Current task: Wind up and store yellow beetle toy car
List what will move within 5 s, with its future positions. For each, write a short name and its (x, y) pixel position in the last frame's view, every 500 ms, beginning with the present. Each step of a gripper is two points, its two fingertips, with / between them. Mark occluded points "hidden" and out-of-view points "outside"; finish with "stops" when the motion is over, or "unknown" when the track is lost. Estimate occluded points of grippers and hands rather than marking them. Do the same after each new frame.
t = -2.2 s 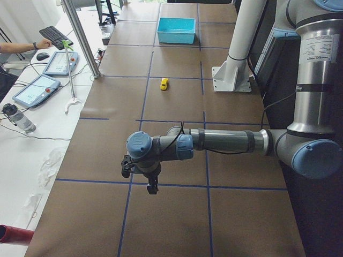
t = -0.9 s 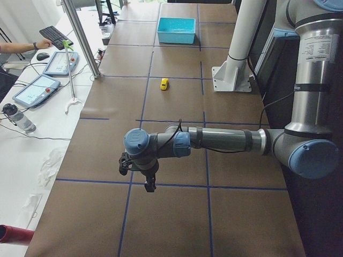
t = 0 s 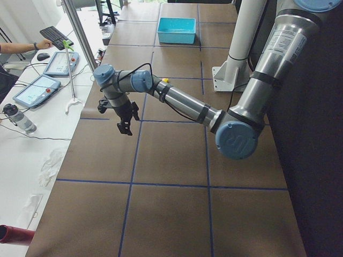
robot's left gripper: (131, 136)/(137, 122) (136, 108)/(148, 100) (149, 92)/(163, 90) (158, 85)/(171, 85) (157, 82)/(169, 82) (158, 80)/(170, 80) (159, 82)/(171, 81) (157, 82)/(169, 82) (158, 83)/(170, 83) (159, 83)/(169, 83) (161, 83)/(167, 83)

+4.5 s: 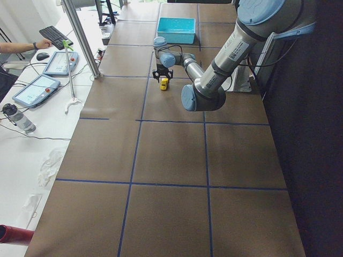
robot's left gripper: (159, 83)/(169, 83) (161, 83)/(167, 83) (161, 82)/(167, 82) (161, 80)/(166, 80) (160, 81)/(165, 81) (159, 80)/(165, 81) (159, 79)/(165, 80) (160, 80)/(165, 80) (160, 82)/(166, 83) (160, 84)/(166, 85) (159, 91)/(165, 91)

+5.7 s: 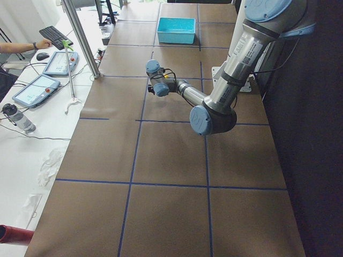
yellow beetle toy car: (165, 74) (167, 61) (169, 48) stops
robot's left gripper: (155, 94)/(167, 94) (153, 94)/(165, 93) (147, 91)/(160, 89) (142, 99)/(155, 94) (132, 115)/(145, 106) (125, 141)/(136, 128) (130, 175)/(137, 157) (145, 199)/(149, 179) (148, 198)/(150, 178) (146, 186)/(147, 167) (145, 190)/(148, 172)
robot's right gripper: (177, 3)/outside (177, 3)/outside (177, 3)/outside (174, 2)/outside (169, 2)/outside (165, 6)/(161, 1) (165, 17)/(160, 11) (168, 29)/(160, 24) (171, 35)/(162, 32) (173, 37)/(164, 36) (173, 43)/(163, 42)

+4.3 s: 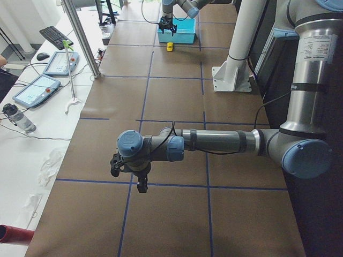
yellow beetle toy car: (169, 47) (169, 47) (169, 47) (169, 47) (169, 45) (169, 43) (167, 40) (165, 35) (165, 29) (169, 24) (171, 24)
robot's left gripper: (146, 189)/(147, 169) (146, 187)/(148, 169) (146, 193)/(149, 174) (146, 191)/(150, 172) (151, 189)/(155, 170) (153, 191)/(157, 172) stops
robot's right gripper: (172, 36)/(163, 34) (173, 41)/(163, 40) (174, 45)/(164, 44) (175, 46)/(165, 46) (174, 47)/(167, 47) (173, 47)/(167, 46) (170, 41)/(165, 40) (168, 36)/(163, 36) (168, 29)/(163, 29) (172, 24)/(167, 24) (174, 24)/(169, 24)

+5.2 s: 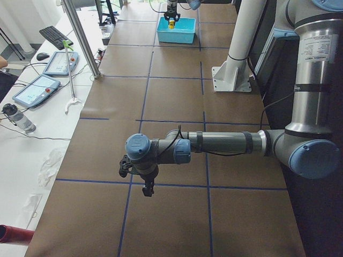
robot's left gripper: (152, 192)/(156, 173) (151, 191)/(156, 172) (150, 186)/(154, 167) (149, 182)/(154, 163) stops
robot's right gripper: (174, 25)/(169, 25) (173, 28)/(168, 27) (173, 29)/(168, 29) (173, 31)/(167, 30) (175, 31)/(166, 30) (172, 25)/(163, 24) (168, 10)/(161, 6) outside outside stops

